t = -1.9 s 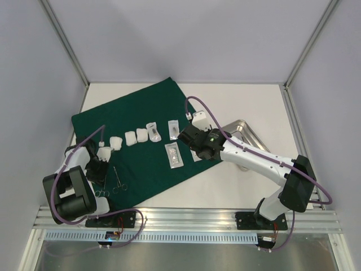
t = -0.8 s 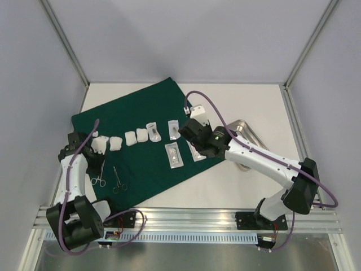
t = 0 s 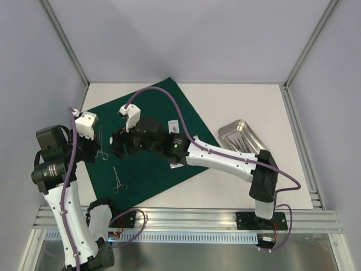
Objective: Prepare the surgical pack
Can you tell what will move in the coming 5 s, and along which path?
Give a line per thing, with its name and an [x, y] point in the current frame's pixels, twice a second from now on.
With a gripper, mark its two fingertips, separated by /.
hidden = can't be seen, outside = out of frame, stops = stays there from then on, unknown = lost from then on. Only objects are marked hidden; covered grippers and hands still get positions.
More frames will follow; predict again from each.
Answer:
long steel forceps: [102, 148] [104, 148] [105, 150] [125, 148] [191, 130] [237, 139] [247, 150] stops
robot's left gripper: [99, 147]/[99, 147] [101, 146]/[101, 146] [103, 149]/[103, 149] [99, 150]/[110, 153] [92, 147]/[112, 152] [98, 140]/[113, 145] stops
robot's right gripper: [107, 149]/[119, 140] [103, 149]/[111, 142] [102, 155]/[107, 152] [108, 158]/[108, 158] [189, 136]/[189, 136] [236, 146]/[236, 146] [248, 153]/[248, 153] [249, 153]/[249, 153] [248, 156]/[248, 156] [246, 157]/[246, 157] [247, 154]/[250, 153]

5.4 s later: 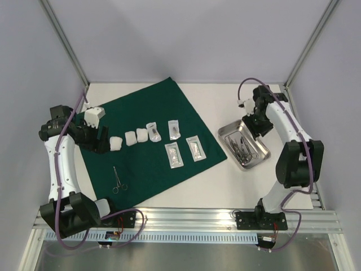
steel hemostat clamp: [118, 182] [118, 182] [118, 182] [118, 182] [116, 181] [113, 178] [114, 176] [113, 175] [115, 172] [118, 169] [118, 169]
robot's left gripper: [96, 145]/[110, 150] [97, 172]/[107, 175] [105, 177]/[113, 181] [111, 173]/[120, 177] [115, 173]/[118, 175] [122, 169]/[122, 169] [115, 172]/[121, 176] [115, 173]/[117, 174] [116, 168]/[117, 169] [119, 147]/[119, 147] [116, 164]/[118, 166]
robot's right gripper: [254, 140]/[261, 136] [220, 138]/[227, 136] [213, 156]/[220, 156] [214, 157]/[220, 158] [215, 157]/[222, 157] [217, 154]/[224, 154] [219, 155]/[225, 155] [219, 155]/[227, 154] [217, 155]/[224, 155] [180, 146]/[189, 143] [180, 153]/[188, 150]

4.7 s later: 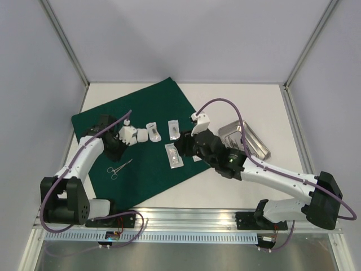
steel hemostat clamp: [118, 169] [118, 169] [117, 169] [117, 169] [118, 166] [120, 144] [118, 133] [118, 130] [128, 135] [211, 130] [228, 135]
robot's left gripper: [117, 159]/[119, 161] [117, 168]/[118, 170] [117, 168]/[118, 170] [116, 168]/[118, 170] [118, 168]/[118, 168] [120, 146]/[120, 146] [116, 130]/[116, 130] [118, 132]/[118, 132] [112, 135]/[124, 141] [106, 140]/[124, 149] [116, 139]/[130, 147]
robot's right gripper: [174, 143]/[183, 141] [182, 156]/[190, 153] [181, 157]/[189, 154] [180, 155]/[189, 153] [182, 156]/[190, 153] [164, 153]/[175, 149] [118, 140]/[128, 136] [114, 138]/[118, 137] [124, 141]/[124, 141] [212, 134]/[212, 134] [243, 146]/[243, 146]

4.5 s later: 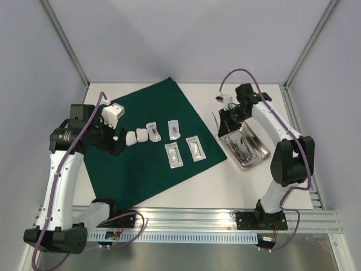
steel hemostat clamp: [219, 129] [229, 136] [238, 143] [243, 148] stops
robot's left gripper: [107, 139]/[125, 149] [116, 139]/[130, 147] [117, 140]/[131, 147] [117, 140]/[131, 148] [117, 140]/[131, 148] [116, 141]/[130, 149] [94, 152]/[111, 156] [102, 142]/[111, 143] [107, 142]/[116, 143] [114, 146]/[116, 146] [115, 140]/[115, 140]
robot's right gripper: [217, 136]/[217, 136] [243, 148]/[243, 148] [248, 155]/[248, 155] [246, 157]/[246, 157] [247, 156]/[250, 156] [256, 143]/[262, 142] [215, 127]/[222, 125] [198, 139]/[205, 137] [193, 142]/[200, 140] [192, 145]/[199, 143] [191, 145]/[198, 143]

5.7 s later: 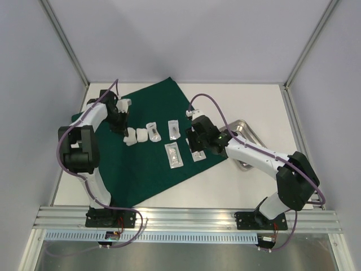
white gauze pad: [130, 135] [130, 137] [130, 137] [130, 137] [128, 134] [127, 132] [136, 147] [168, 137] [200, 128] [227, 127] [228, 132]
white gauze pad: [131, 138] [131, 138] [131, 138] [130, 138] [128, 135] [128, 133] [136, 147] [168, 138] [200, 128] [227, 127] [228, 133]
robot's left gripper: [128, 136]/[128, 136] [126, 137]/[131, 137] [123, 139]/[131, 139] [129, 140]/[130, 140] [125, 133]/[125, 133] [125, 134]/[125, 135] [131, 149]/[131, 150] [131, 152]/[132, 154] [119, 145]/[133, 155] [116, 144]/[131, 152] [116, 143]/[131, 151]
robot's right gripper: [189, 146]/[196, 144] [189, 147]/[196, 145] [190, 148]/[197, 146] [190, 148]/[197, 145] [187, 148]/[194, 145] [156, 139]/[167, 130] [135, 148]/[144, 139] [135, 146]/[135, 146] [166, 134]/[166, 134] [235, 126]/[235, 126] [232, 129]/[232, 129]

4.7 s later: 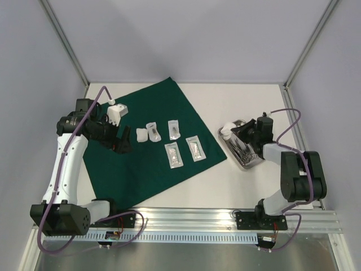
white gauze pad: [142, 135] [142, 135] [142, 135] [142, 135] [142, 135] [142, 135] [142, 135] [142, 135] [141, 134] [148, 129] [214, 121]
robot's left gripper: [116, 143]/[131, 151] [115, 143]/[131, 151] [115, 143]/[131, 151] [116, 143]/[129, 148] [115, 137]/[128, 142] [103, 150]/[119, 154] stops
robot's right gripper: [232, 129]/[232, 129] [232, 135]/[232, 135] [232, 136]/[233, 138] [240, 126]/[244, 132] [195, 110]/[202, 112] [145, 123]/[151, 125] [145, 133]/[151, 135] [141, 134]/[147, 135] [144, 135]/[144, 135] [145, 126]/[145, 126] [218, 120]/[218, 120]

